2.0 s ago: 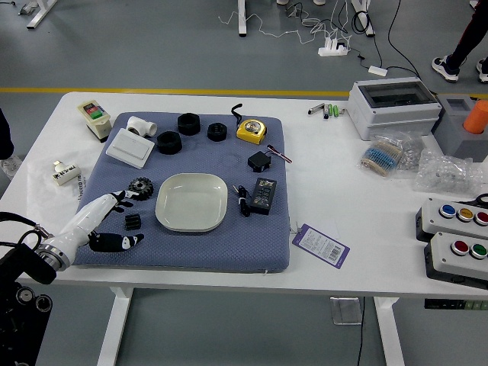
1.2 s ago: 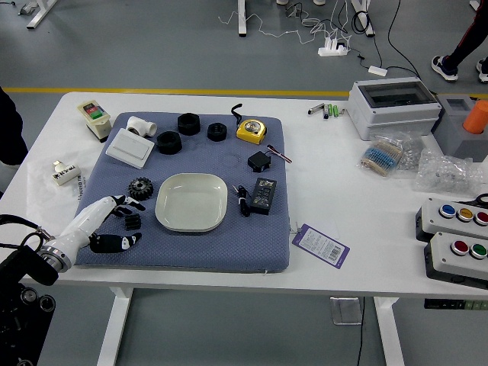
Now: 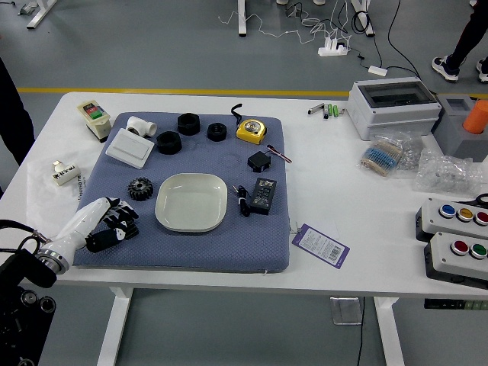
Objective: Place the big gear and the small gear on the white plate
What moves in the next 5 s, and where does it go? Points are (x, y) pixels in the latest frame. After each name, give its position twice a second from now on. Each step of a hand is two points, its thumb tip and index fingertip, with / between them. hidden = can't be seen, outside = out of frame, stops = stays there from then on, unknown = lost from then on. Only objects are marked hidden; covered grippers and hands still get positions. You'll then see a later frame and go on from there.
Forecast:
small black gear: (130, 230) (131, 228) (131, 228) (131, 227) (130, 224) (131, 217) (145, 202) (191, 196) (220, 205) stops
white and black robot hand: (125, 224)/(137, 217) (124, 204)/(139, 197) (140, 234)/(146, 191) (136, 238)/(139, 201) (133, 233)/(136, 209) (134, 225)/(139, 206) (148, 211)/(154, 193) (186, 206)/(190, 181) (185, 213)/(183, 167) (170, 192)/(165, 146) (154, 190)/(161, 152)

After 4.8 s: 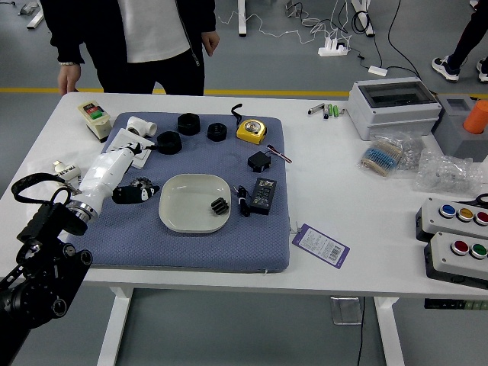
white and black robot hand: (159, 188)/(162, 148) (148, 194)/(159, 158) (146, 197)/(158, 164) (145, 200)/(156, 168) (142, 204)/(151, 175) (143, 205)/(150, 178) (140, 200)/(149, 177) (141, 201)/(150, 178) (143, 201)/(151, 179) (145, 201)/(152, 179) (143, 194)/(150, 172)

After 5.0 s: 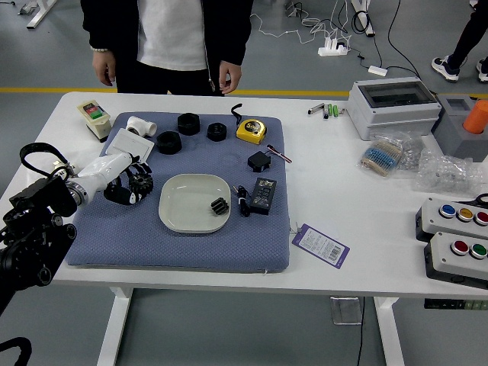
small black gear: (220, 206) (220, 206) (220, 206) (220, 206) (219, 206) (216, 205) (213, 197) stops
big black gear: (141, 184) (142, 165) (160, 179) (178, 192) (187, 201) (187, 208) stops
white and black robot hand: (143, 194)/(150, 172) (145, 177)/(151, 153) (162, 191)/(171, 167) (179, 204)/(189, 180) (189, 213)/(200, 188) (190, 215)/(200, 187) (180, 195)/(183, 162) (100, 185)/(90, 159) (15, 193)/(5, 181) (15, 178)/(20, 159) (37, 161)/(60, 154)

